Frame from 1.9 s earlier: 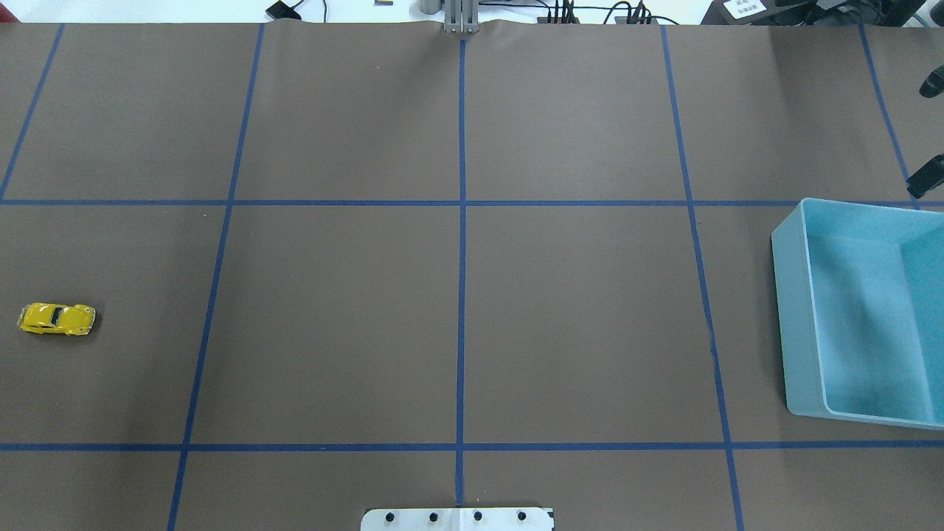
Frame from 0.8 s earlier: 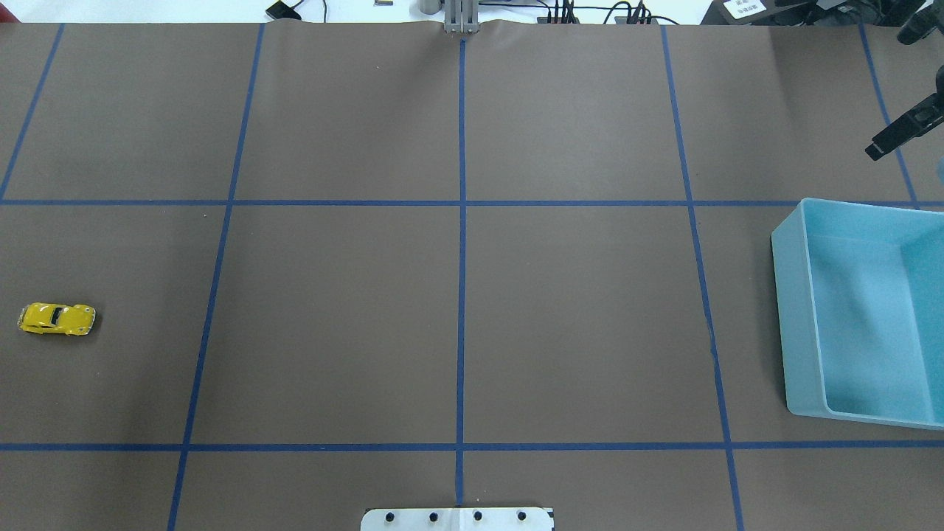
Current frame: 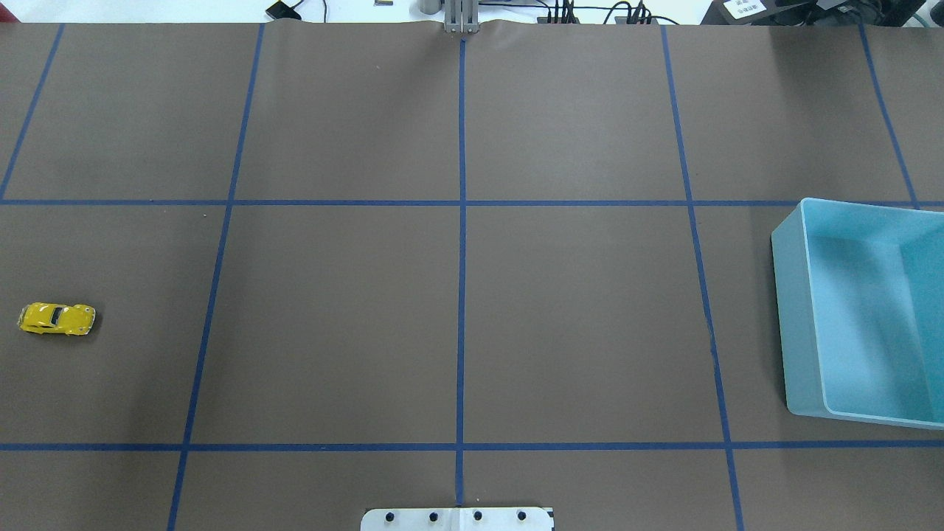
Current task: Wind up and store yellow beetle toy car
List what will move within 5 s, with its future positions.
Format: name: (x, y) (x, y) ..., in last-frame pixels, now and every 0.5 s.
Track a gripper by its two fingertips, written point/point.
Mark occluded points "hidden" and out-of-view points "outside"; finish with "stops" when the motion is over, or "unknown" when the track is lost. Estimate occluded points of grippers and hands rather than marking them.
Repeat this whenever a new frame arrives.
robot's left gripper: outside outside outside outside outside outside (6, 229)/(11, 289) (20, 242)/(21, 302) (40, 262)/(36, 321) (74, 292)/(64, 349) (80, 299)/(68, 356)
robot's right gripper: (936, 190)/outside outside outside outside outside outside outside stops

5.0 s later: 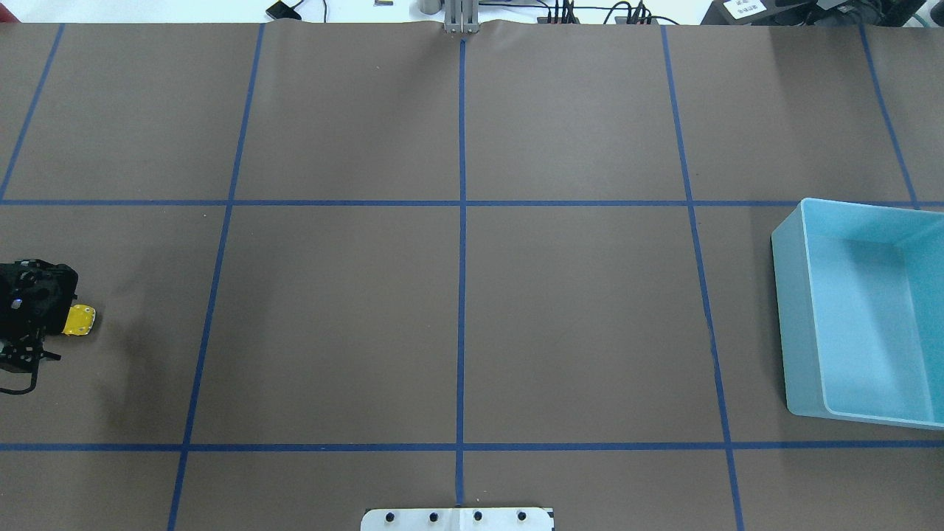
yellow beetle toy car: (57, 319) (57, 319) (57, 319) (57, 319) (57, 319) (57, 319) (57, 319) (57, 319) (56, 315) (53, 305) (54, 298)
robot's left gripper: (80, 299)/(68, 356) (81, 298)/(70, 354) (82, 299)/(71, 354) (86, 298)/(75, 352) (86, 298)/(75, 352) (88, 298)/(78, 351) (90, 300)/(82, 347) (90, 304)/(83, 342) (89, 305)/(84, 334) (84, 290)/(80, 320) (86, 286)/(82, 316)

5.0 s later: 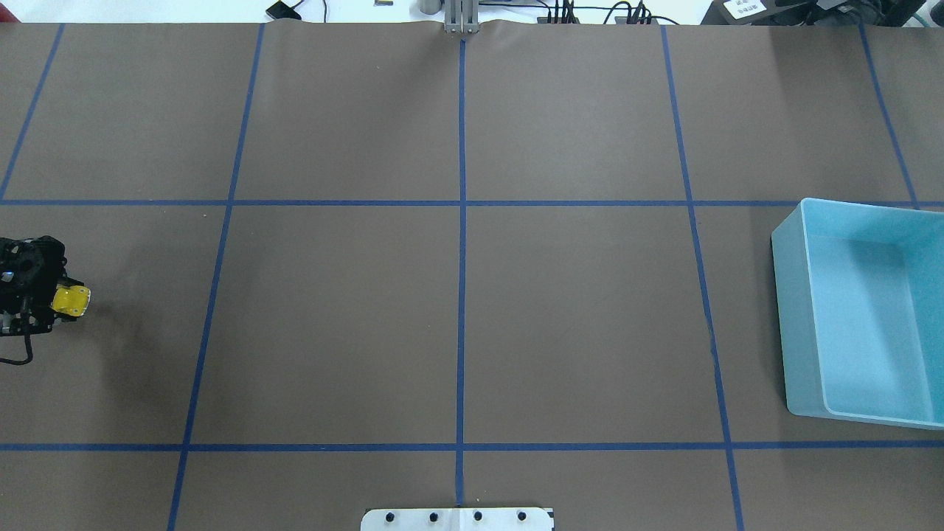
yellow beetle toy car: (55, 298) (59, 302) (57, 302) (53, 302) (49, 302) (44, 302) (37, 303) (30, 304) (24, 306) (18, 307) (13, 309)
robot's left gripper: (86, 287)/(82, 317) (92, 291)/(87, 320) (91, 292)/(86, 321) (87, 292)/(83, 322) (83, 292)/(79, 321) (79, 293)/(74, 322) (71, 295)/(67, 324) (64, 297)/(60, 326) (58, 298)/(54, 327) (51, 299)/(47, 328) (46, 302)/(42, 332)

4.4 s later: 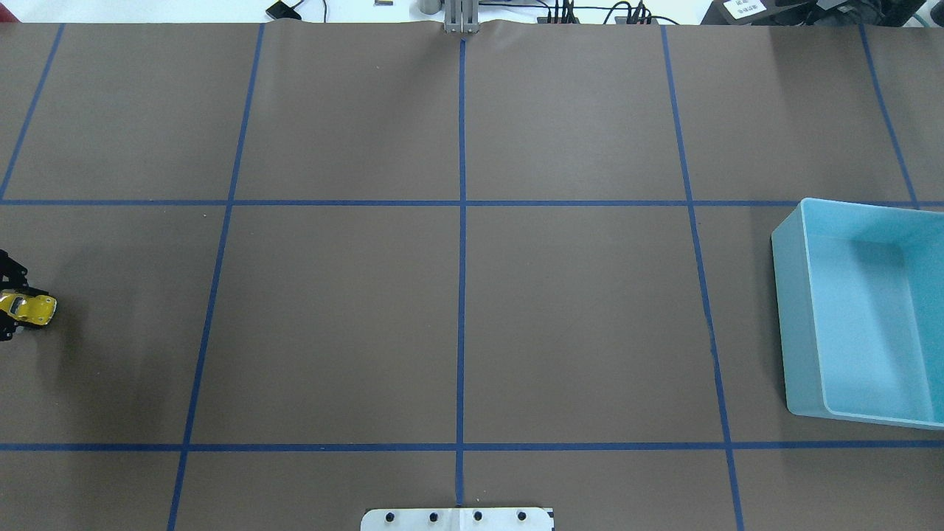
yellow beetle toy car: (19, 307) (14, 308) (9, 310) (14, 313) (139, 318) (300, 322) (437, 324) (468, 324) stops
robot's left gripper: (53, 299)/(49, 328) (48, 301)/(44, 330) (41, 304)/(37, 333) (36, 296)/(32, 337) (31, 290)/(24, 344) (32, 287)/(25, 341) (33, 276)/(29, 330) (44, 258)/(48, 312) (51, 243)/(68, 292) (23, 232)/(57, 267) outside/(28, 247)

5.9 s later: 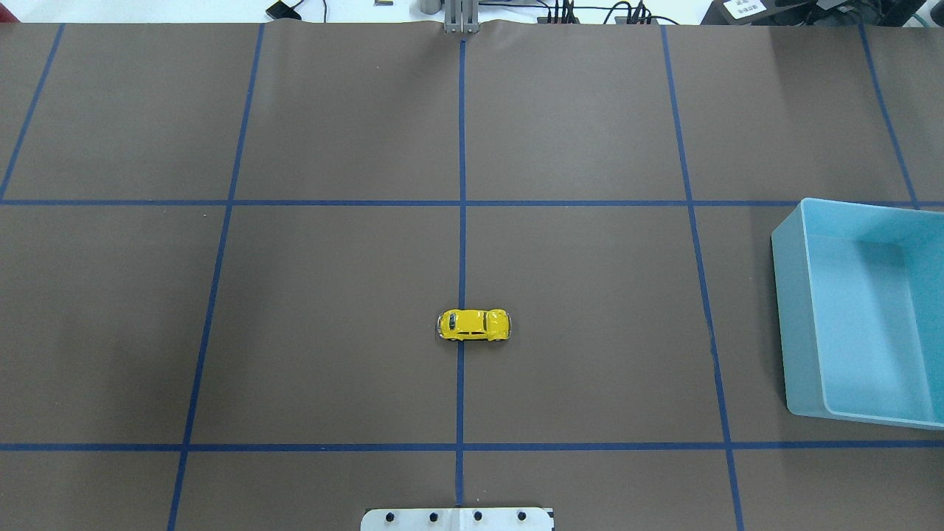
robot's right gripper: outside outside (894, 193)/(939, 176) (745, 209)/(777, 176) (626, 281)/(650, 235) (560, 349)/(579, 291) (512, 406)/(525, 342) (471, 411)/(476, 346) (455, 396)/(458, 334) (449, 375)/(449, 316) (458, 362)/(456, 304)

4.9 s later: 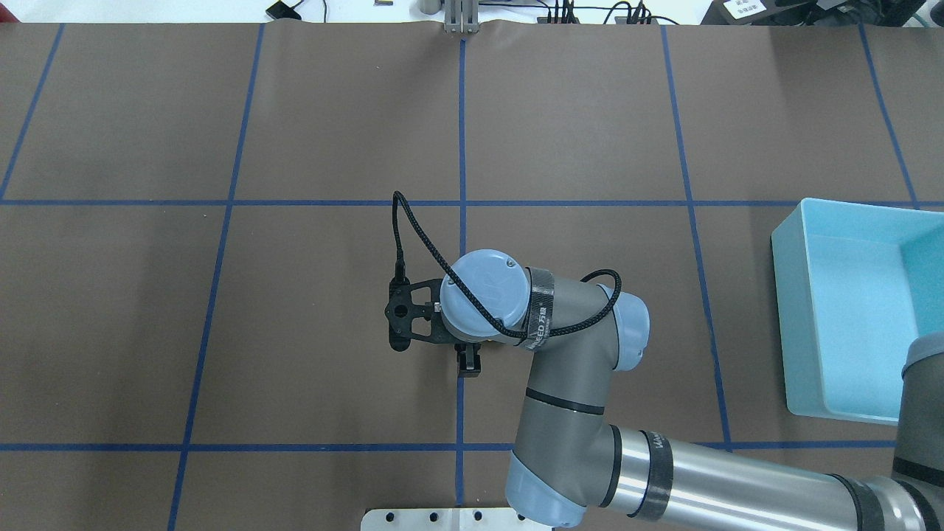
yellow beetle toy car: hidden (474, 324) (474, 324) (474, 324) (488, 320) (558, 301) (695, 302) (833, 302) (880, 309) (877, 319) (875, 324)
robot's right gripper: (456, 364)/(455, 306) (462, 362)/(460, 305) (461, 362)/(460, 306) (460, 361)/(459, 315) (465, 344)/(465, 316) (542, 316)/(542, 288) (697, 301)/(695, 270) (858, 322)/(848, 291) (873, 334)/(864, 307) (874, 349)/(865, 323) (876, 360)/(857, 308)

